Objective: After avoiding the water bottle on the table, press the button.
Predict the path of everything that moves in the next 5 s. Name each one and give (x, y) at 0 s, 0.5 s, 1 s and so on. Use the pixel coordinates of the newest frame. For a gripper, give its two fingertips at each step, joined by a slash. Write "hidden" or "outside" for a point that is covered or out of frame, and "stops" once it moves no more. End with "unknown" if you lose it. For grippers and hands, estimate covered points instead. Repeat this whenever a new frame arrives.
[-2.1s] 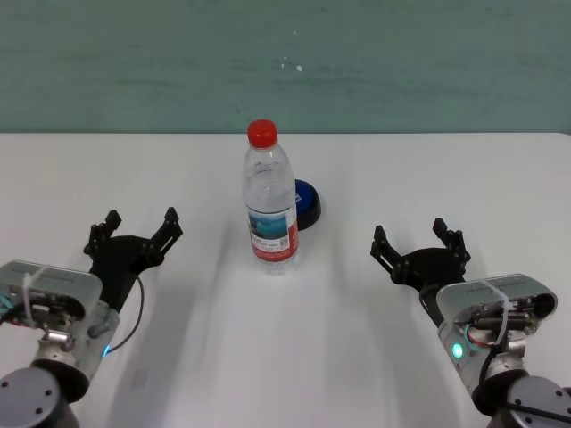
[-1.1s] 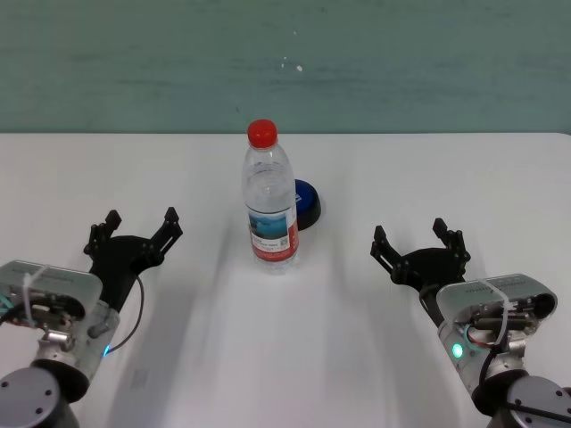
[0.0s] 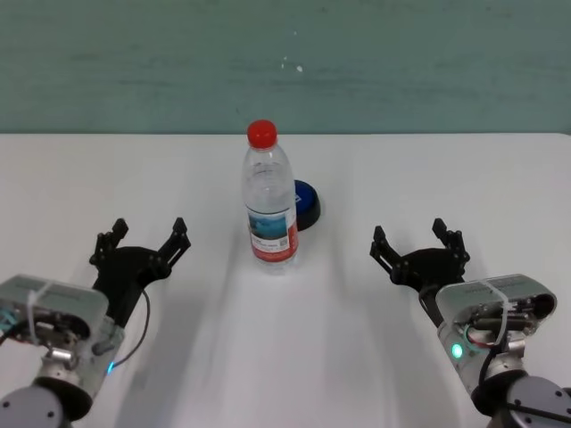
robot's left gripper: (108, 213)/(167, 223) (109, 228)/(169, 240) (127, 236)/(187, 253) (142, 238)/(202, 258) (147, 238)/(207, 259) (149, 240)/(208, 260) (152, 240)/(212, 261) (158, 237)/(216, 259) (161, 233)/(219, 255) (165, 229)/(223, 250) (172, 224)/(229, 246)

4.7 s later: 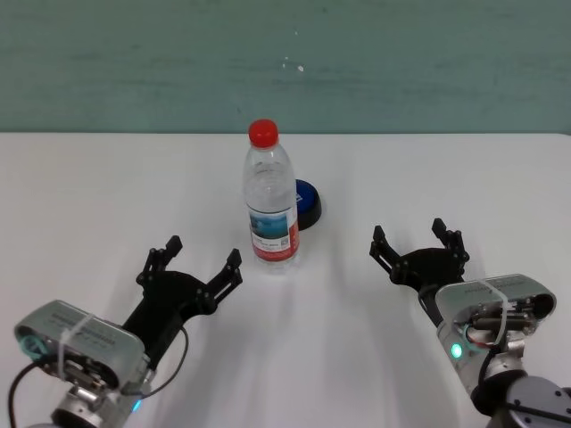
robot's left gripper: (167, 227)/(224, 249) (174, 223)/(231, 245) (179, 222)/(236, 244) (181, 221)/(237, 243) (182, 220)/(239, 242) (185, 219)/(241, 241) (186, 219)/(242, 241) (186, 219)/(242, 241) (181, 221)/(238, 243) (170, 224)/(228, 246) (157, 227)/(216, 246)

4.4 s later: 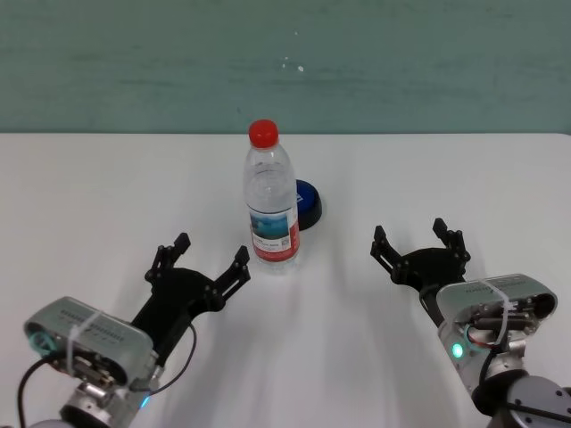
robot's left gripper: (173, 224)/(231, 245) (160, 226)/(219, 247) (145, 227)/(205, 245) (136, 224)/(196, 241) (133, 219)/(193, 235) (132, 210)/(191, 225) (136, 195)/(192, 212) (136, 183)/(191, 201) (137, 176)/(190, 194) (140, 171)/(192, 189) (140, 166)/(192, 185)

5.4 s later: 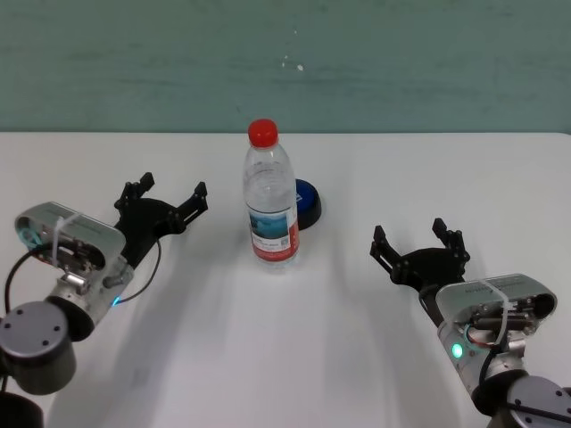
robot's left gripper: (140, 164)/(191, 183) (141, 162)/(192, 181) (148, 157)/(198, 177) (154, 152)/(204, 173) (157, 149)/(207, 170) (164, 145)/(212, 167) (170, 144)/(218, 166) (173, 144)/(221, 166) (172, 145)/(220, 166) (171, 144)/(219, 166) (167, 143)/(215, 165)

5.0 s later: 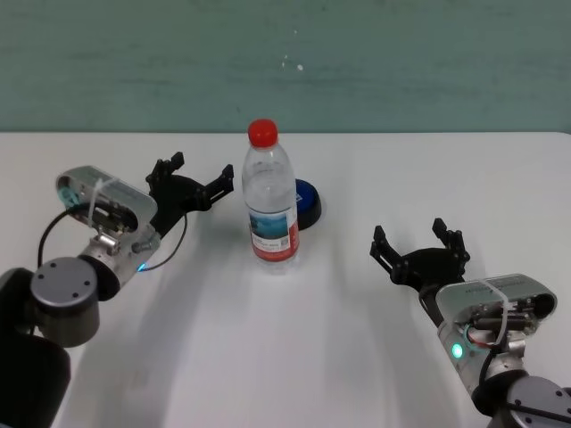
robot's left gripper: (167, 143)/(215, 165) (145, 144)/(195, 164) (117, 152)/(171, 170) (98, 165)/(154, 181) (93, 176)/(151, 191) (99, 184)/(157, 199) (114, 193)/(172, 209) (138, 202)/(194, 219) (148, 206)/(204, 224) stops
robot's right gripper: (376, 220)/(432, 214) (376, 220)/(432, 214) (376, 220)/(432, 214) (376, 220)/(432, 214) (376, 220)/(432, 214) (376, 220)/(432, 214) (376, 220)/(432, 214) (376, 220)/(432, 214) (376, 220)/(432, 214) (377, 218)/(432, 212) (373, 206)/(426, 201)

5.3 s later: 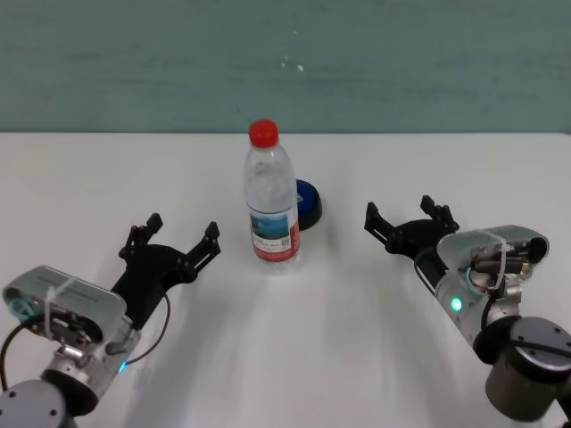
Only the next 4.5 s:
robot's right gripper: (369, 195)/(421, 189) (365, 181)/(416, 174) (356, 171)/(405, 163) (343, 168)/(392, 159) (335, 170)/(383, 160) (326, 166)/(373, 155) (316, 163)/(363, 151) (306, 162)/(351, 149) (297, 164)/(342, 152) (297, 168)/(341, 156)

